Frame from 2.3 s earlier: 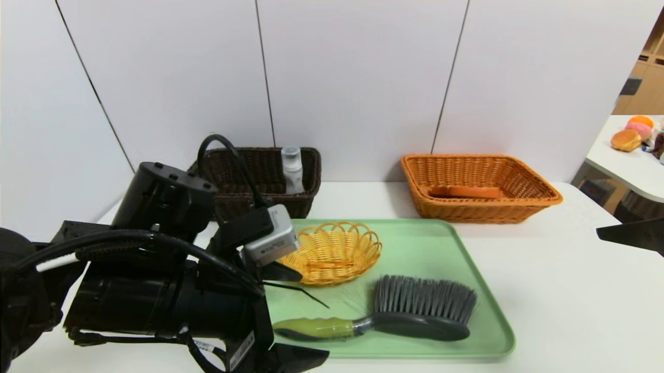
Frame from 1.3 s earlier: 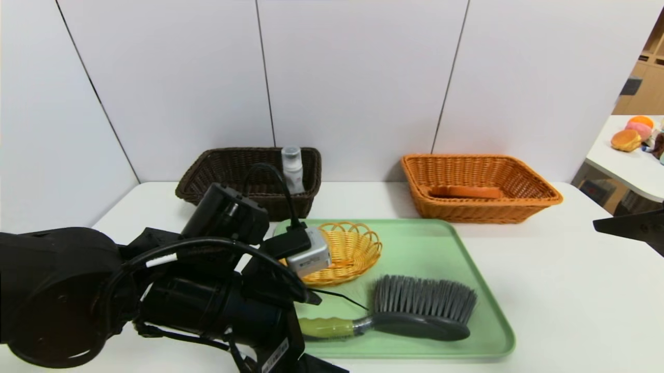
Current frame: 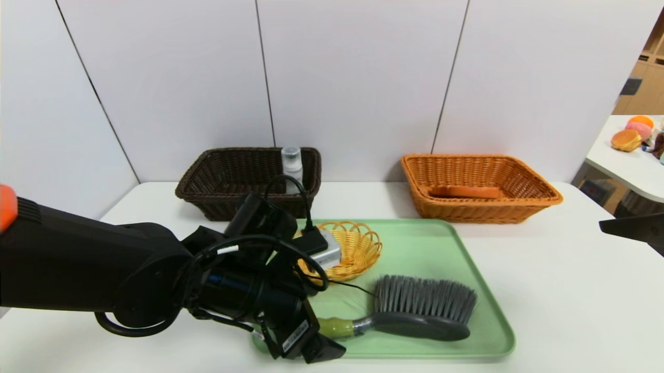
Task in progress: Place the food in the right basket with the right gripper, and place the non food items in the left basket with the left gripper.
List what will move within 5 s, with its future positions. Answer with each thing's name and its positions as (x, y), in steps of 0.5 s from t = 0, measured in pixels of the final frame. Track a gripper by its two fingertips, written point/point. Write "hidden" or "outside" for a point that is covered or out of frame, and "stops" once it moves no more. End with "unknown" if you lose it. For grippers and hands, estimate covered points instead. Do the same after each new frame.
gray brush with green handle: (384, 312) (384, 312) (383, 311) (383, 310) (383, 310) (383, 310) (383, 310) (383, 310) (383, 310) (381, 308) (374, 297)
robot's left gripper: (313, 297)/(340, 349) (314, 292)/(341, 343) (317, 291)/(344, 342) (317, 294)/(344, 346) (318, 296)/(344, 348) (320, 290)/(346, 340) (317, 293)/(344, 345) (316, 294)/(343, 346) (317, 294)/(343, 347) (316, 295)/(343, 348) (322, 308)/(334, 334)
robot's right gripper: (603, 227)/outside (603, 228)/outside (600, 231)/outside (599, 231)/outside stops

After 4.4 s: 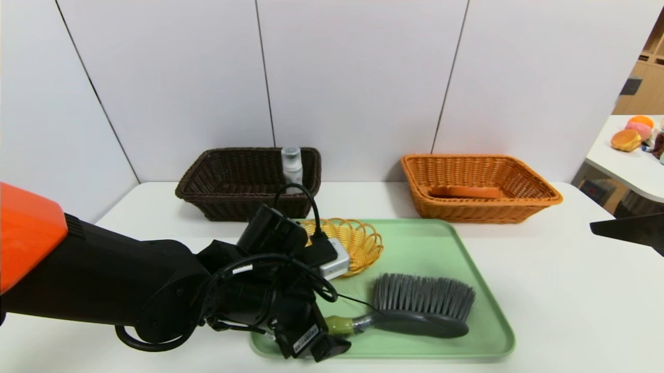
gray brush with green handle: (383, 310) (376, 299) (369, 288) (365, 282) (377, 288) (380, 284) (380, 262) (380, 236) (374, 207) (329, 163) (292, 122)
small yellow wicker basket: (330, 248) (326, 243) (322, 238) stops
robot's left gripper: (316, 294)/(343, 347) (321, 306)/(336, 336) (324, 312)/(331, 327) (325, 311)/(332, 326) (342, 309)/(351, 326) (343, 307)/(352, 324) (347, 282)/(358, 299) (339, 251)/(351, 267) (326, 232)/(339, 248) (286, 187)/(299, 197) (246, 148)/(260, 154)

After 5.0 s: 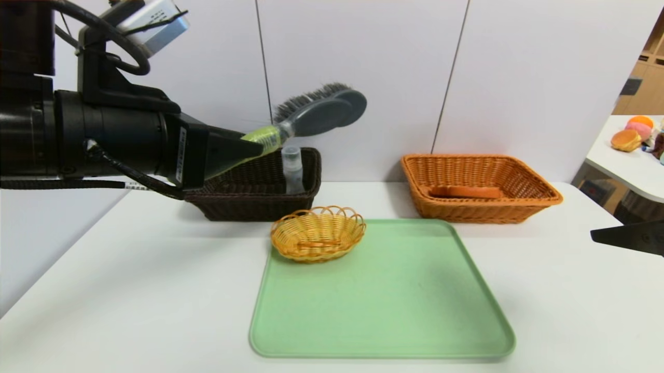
gray brush with green handle: (292, 122) (266, 130) (241, 137) (226, 149) (221, 163) (222, 170) (225, 174) (227, 179) stops
robot's left gripper: (246, 148)/(260, 154) (207, 138)/(220, 142) (191, 150)/(204, 154) (189, 164)/(201, 166) (189, 175)/(201, 177) (198, 178)/(209, 180) (207, 182)/(218, 184) (215, 182)/(216, 182) (207, 178)/(225, 181) (200, 176)/(232, 181) (195, 165)/(233, 171)
robot's right gripper: (595, 236)/(663, 222) (593, 238)/(663, 224) (592, 238)/(661, 225) (592, 240)/(661, 227) (591, 242)/(660, 230) (590, 241)/(660, 231) (587, 241)/(657, 232) stops

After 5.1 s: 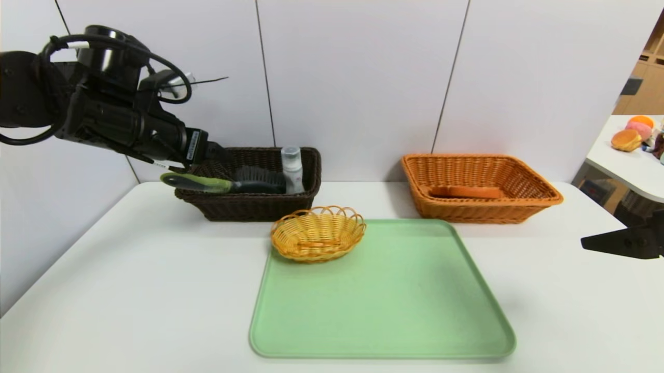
robot's left gripper: (193, 160)/(232, 166) (165, 132)/(211, 141) (84, 121)/(149, 132) outside/(81, 199) outside/(5, 254) outside outside outside outside outside outside
robot's right gripper: (585, 244)/(654, 235) (586, 243)/(656, 234) (627, 253)/outside outside outside outside outside outside outside outside outside

